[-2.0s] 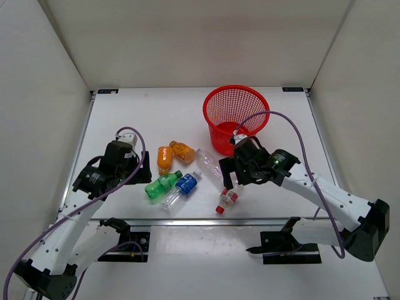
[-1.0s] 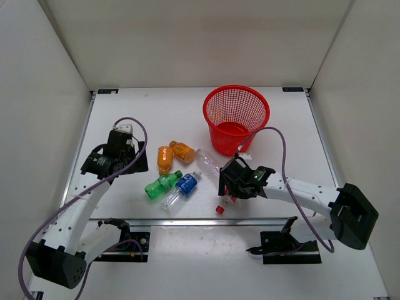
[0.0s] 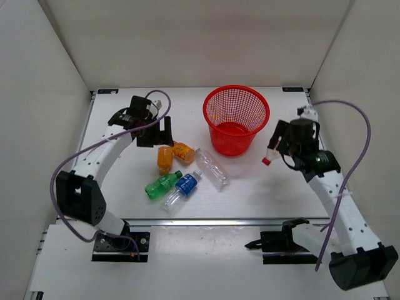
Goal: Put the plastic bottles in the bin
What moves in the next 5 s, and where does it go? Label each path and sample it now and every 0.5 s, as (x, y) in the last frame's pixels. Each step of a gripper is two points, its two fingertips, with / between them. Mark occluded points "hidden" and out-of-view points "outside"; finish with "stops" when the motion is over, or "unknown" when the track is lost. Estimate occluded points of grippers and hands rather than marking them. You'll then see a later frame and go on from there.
clear bottle with red cap and label: (277, 146) (238, 107) (232, 124) (232, 129) stops
clear bottle with blue label: (181, 191) (181, 191) (181, 191) (183, 192) (185, 193) (185, 151) (223, 95) (241, 110) (235, 121) stops
clear unlabelled bottle: (212, 169) (212, 169) (212, 169) (212, 169) (212, 169) (212, 169) (212, 169) (212, 169) (212, 168) (210, 165) (204, 151)
robot's left gripper: (153, 146)/(173, 144) (167, 157)/(186, 162) (175, 180)/(193, 189) (173, 190)/(190, 199) (177, 192)/(192, 199) (176, 173)/(194, 177) (215, 92)/(234, 93) (229, 101)/(250, 103) (164, 141)/(186, 143) (130, 170)/(151, 167) (131, 176)/(153, 173)
robot's right gripper: (272, 140)/(290, 145) (232, 97)/(250, 95) (228, 103)/(252, 99) (255, 136)/(280, 136) (266, 157)/(291, 160) (276, 163)/(300, 169) (270, 165)/(293, 170) (253, 174)/(277, 173) (220, 182)/(238, 170) (203, 180)/(218, 165) (209, 178)/(219, 170)

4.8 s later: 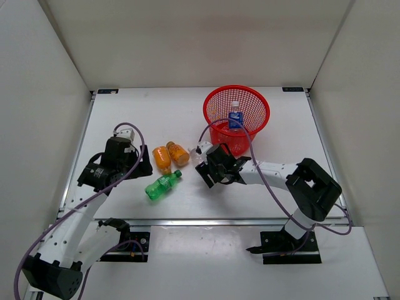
clear unlabelled bottle: (208, 165) (198, 131) (200, 107) (227, 108) (226, 117) stops
green bottle: (162, 185) (162, 185) (162, 185) (163, 185) (165, 189) (165, 188) (202, 138) (236, 108) (239, 122) (240, 127) (241, 127)
robot's left gripper: (129, 171)/(151, 168) (135, 175)/(156, 172) (140, 177)/(161, 176) (142, 176)/(163, 177) (152, 185)/(172, 187) (160, 189)/(174, 191) (180, 143)/(195, 147) (227, 99)/(247, 104) (198, 115)/(219, 121) (128, 174)/(150, 170) (125, 177)/(148, 173)
robot's right gripper: (206, 179)/(217, 170) (206, 175)/(217, 166) (218, 103)/(231, 95) (223, 110)/(245, 101) (278, 123)/(304, 125) (280, 144)/(306, 148) (282, 165)/(307, 171) (278, 169)/(303, 174) (251, 173)/(274, 169) (200, 177)/(216, 163) (173, 162)/(186, 145)

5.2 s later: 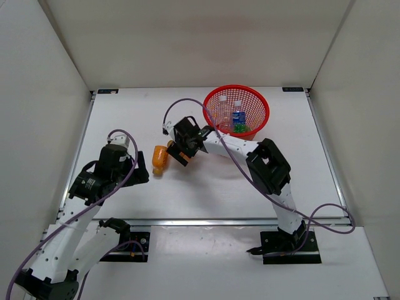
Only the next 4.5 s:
orange juice bottle: (180, 152) (179, 155) (181, 121) (236, 111) (248, 113) stops
orange juice bottle: (160, 159) (157, 163) (153, 163) (152, 163) (152, 163) (155, 159) (200, 94) (220, 117) (222, 123) (222, 123)
robot's left gripper: (125, 178)/(147, 174) (128, 177)/(150, 173) (128, 176)/(150, 173) (132, 172)/(153, 168) (140, 170)/(159, 165) (149, 161)/(160, 158) (189, 95)/(205, 95) (212, 101)/(233, 103) (156, 122)/(179, 120) (121, 173)/(143, 168)
robot's right gripper: (182, 161)/(193, 145) (186, 163)/(193, 152) (183, 139)/(194, 127) (226, 109)/(249, 101) (266, 108)/(293, 106) (283, 137)/(310, 140) (292, 156)/(317, 164) (287, 157)/(312, 165) (287, 167)/(312, 176) (275, 162)/(298, 171)

